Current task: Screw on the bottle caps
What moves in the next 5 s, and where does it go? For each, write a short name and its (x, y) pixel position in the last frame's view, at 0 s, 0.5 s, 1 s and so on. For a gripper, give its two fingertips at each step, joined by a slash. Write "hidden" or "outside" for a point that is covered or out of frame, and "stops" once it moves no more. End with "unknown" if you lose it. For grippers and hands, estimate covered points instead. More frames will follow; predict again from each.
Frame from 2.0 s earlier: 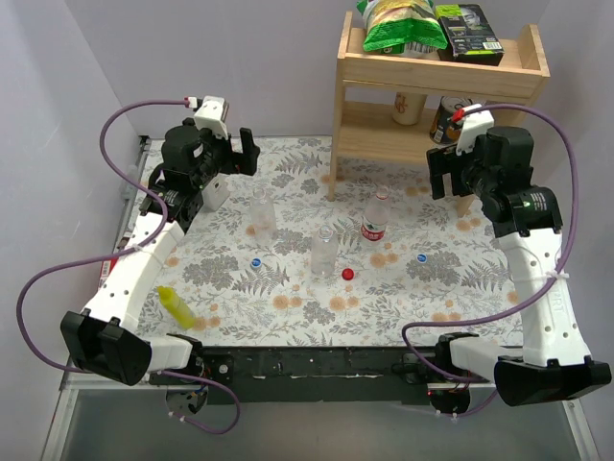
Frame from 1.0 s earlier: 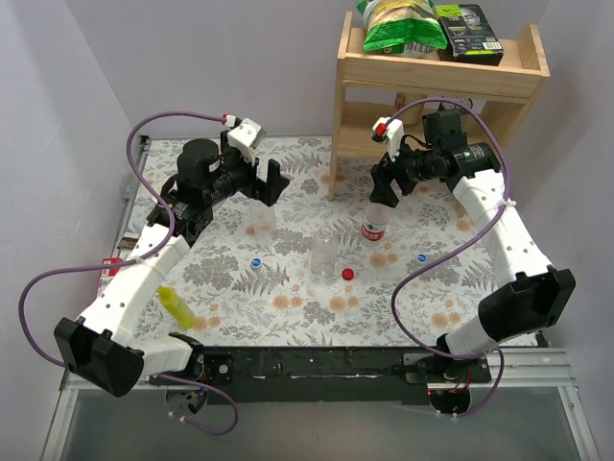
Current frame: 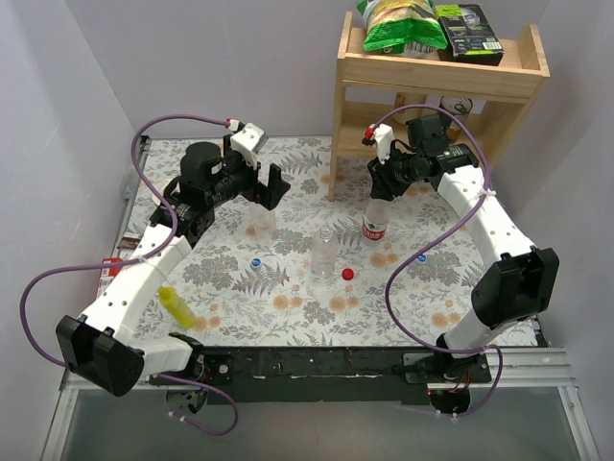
red-labelled plastic bottle: (377, 215) (367, 190) (349, 184) (345, 183) (329, 177) (294, 162) (261, 149) (255, 147) (253, 152) stops
robot's left gripper: (262, 165)/(291, 185) (298, 173)/(318, 197) (340, 184)/(352, 212) (343, 191)/(350, 212) (334, 188)/(339, 198) (295, 153)/(305, 162) (269, 164)/(280, 171) (263, 162)/(273, 169) (260, 168)/(271, 175) stops
robot's right gripper: (373, 194)/(379, 188) (369, 173)/(374, 164) (352, 161)/(356, 152) (348, 161)/(351, 152) (359, 150)/(376, 125) (380, 254)/(386, 232) (362, 284)/(362, 263) (350, 278)/(352, 261) (348, 282)/(350, 266) (348, 282)/(350, 267) (353, 280)/(353, 272)

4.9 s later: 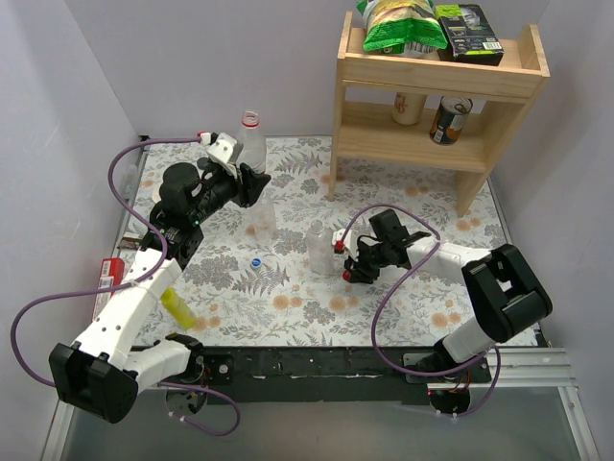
red-labelled plastic bottle: (251, 152) (252, 156) (253, 159) (262, 180) (275, 208) (286, 264) (287, 275) stops
red bottle cap: (348, 275) (362, 277) (361, 276) (370, 258) (382, 234) (351, 219) (316, 254) (309, 258) (305, 260) (302, 261) (300, 262)
robot's left gripper: (259, 168)/(269, 174) (260, 172)/(270, 178) (260, 175)/(271, 181) (262, 177)/(272, 183) (286, 222)/(291, 232) (298, 276)/(300, 288) (297, 283)/(299, 295) stops
robot's right gripper: (349, 279)/(350, 270) (362, 286)/(364, 267) (362, 284)/(363, 269) (360, 280)/(361, 270) (382, 241)/(385, 230) (351, 223)/(352, 211) (314, 267)/(310, 254) (308, 264)/(304, 250) (305, 266)/(301, 253) stops

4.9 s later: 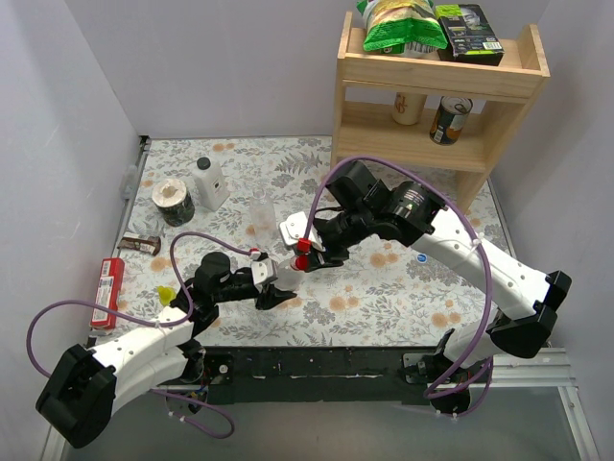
red-labelled plastic bottle: (286, 278) (286, 278) (286, 278) (286, 279) (286, 280) (285, 277) (284, 273) (284, 270) (285, 267) (288, 269) (281, 262)
red bottle cap: (300, 262) (299, 261) (299, 262) (300, 265) (302, 270) (301, 266) (299, 260) (302, 254) (308, 248) (331, 284) (340, 306)
robot's left gripper: (295, 281)/(297, 293) (295, 281)/(297, 293) (294, 280)/(297, 293) (293, 280)/(295, 292) (292, 278)/(295, 291) (293, 277)/(296, 289) (291, 272)/(295, 284) (285, 268)/(291, 279) (290, 262)/(295, 274) (291, 281)/(294, 293) (285, 275)/(290, 286)
robot's right gripper: (304, 270)/(299, 257) (303, 267)/(298, 253) (303, 267)/(298, 254) (304, 269)/(299, 256) (306, 275)/(300, 262) (303, 270)/(298, 258) (302, 265)/(299, 252) (296, 258)/(296, 246) (297, 247)/(298, 214) (321, 266)/(312, 233) (359, 293)/(356, 273)

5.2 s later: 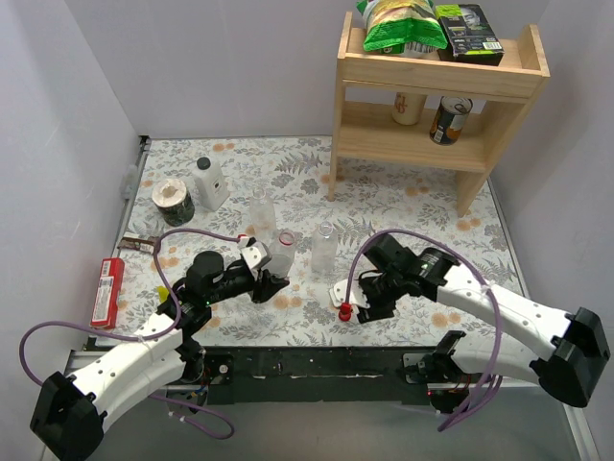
red-labelled plastic bottle: (278, 259) (276, 256) (274, 253) (275, 255) (280, 267) (287, 280) (289, 280) (289, 280) (288, 279) (285, 277) (284, 273)
red bottle cap: (344, 316) hidden hidden hidden hidden (316, 258) (309, 265) (305, 268) (303, 267) (300, 265) (299, 259)
robot's left gripper: (284, 271)/(289, 281) (278, 266)/(284, 275) (277, 265)/(284, 275) (278, 265)/(284, 274) (285, 278)/(289, 289) (290, 287)/(292, 299) (294, 287)/(295, 299) (294, 285)/(295, 297) (293, 282)/(295, 294) stops
robot's right gripper: (364, 319)/(357, 301) (354, 323)/(344, 306) (349, 323)/(340, 309) (348, 322)/(341, 311) (332, 286)/(327, 275) (317, 263)/(313, 250) (311, 270)/(307, 258) (310, 272)/(305, 260) (308, 269)/(303, 256) (305, 271)/(300, 258) (304, 266)/(299, 253)

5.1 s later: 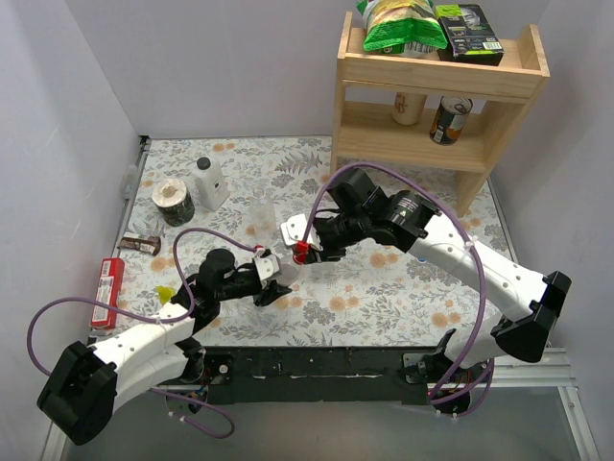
red-labelled plastic bottle: (284, 272) (281, 265) (279, 260) (278, 257) (277, 257) (276, 264) (276, 265) (277, 262) (284, 264) (288, 262) (288, 259)
red bottle cap: (299, 257) (295, 247) (290, 241) (287, 234) (284, 232) (285, 244) (287, 244) (286, 242) (290, 241) (294, 239) (293, 234)
robot's left gripper: (289, 277)/(293, 288) (283, 265)/(289, 275) (280, 265)/(286, 275) (280, 264)/(287, 271) (280, 271)/(286, 279) (279, 272)/(285, 282) (280, 270)/(287, 280) (285, 266)/(291, 276) (296, 274)/(299, 285) stops
robot's right gripper: (303, 262)/(299, 250) (291, 246)/(292, 235) (289, 243)/(293, 234) (286, 228)/(291, 220) (283, 235)/(288, 225) (286, 247)/(288, 238) (288, 251)/(292, 238) (298, 264)/(303, 237) (303, 247)/(299, 209) (293, 256)/(285, 221) (293, 261)/(284, 227)

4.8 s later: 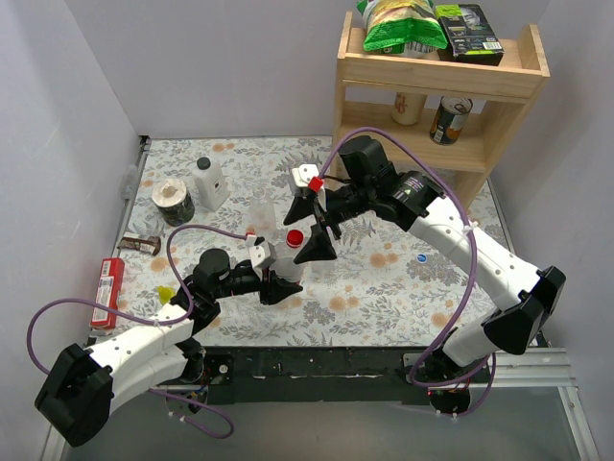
red-labelled plastic bottle: (289, 261) (286, 256) (286, 254) (290, 256) (291, 255) (287, 249) (287, 245) (290, 242) (293, 240) (294, 244) (294, 249)
red bottle cap: (295, 237) (291, 231) (290, 227) (296, 229) (297, 228) (291, 220) (291, 216) (294, 213) (298, 210) (301, 217) (304, 224)
robot's left gripper: (300, 276)/(303, 287) (299, 271)/(303, 281) (297, 267)/(301, 277) (300, 271)/(304, 281) (300, 270)/(304, 280) (299, 267)/(304, 276) (299, 267)/(302, 276) (304, 266)/(307, 275) (305, 265)/(309, 273) (301, 264)/(304, 272) (300, 267)/(302, 277)
robot's right gripper: (293, 259)/(284, 224) (295, 262)/(286, 229) (307, 258)/(304, 225) (295, 248)/(286, 215) (294, 256)/(285, 223) (301, 256)/(295, 223) (312, 239)/(310, 207) (298, 248)/(290, 220) (304, 247)/(302, 217) (309, 233)/(311, 203) (305, 231)/(299, 202)

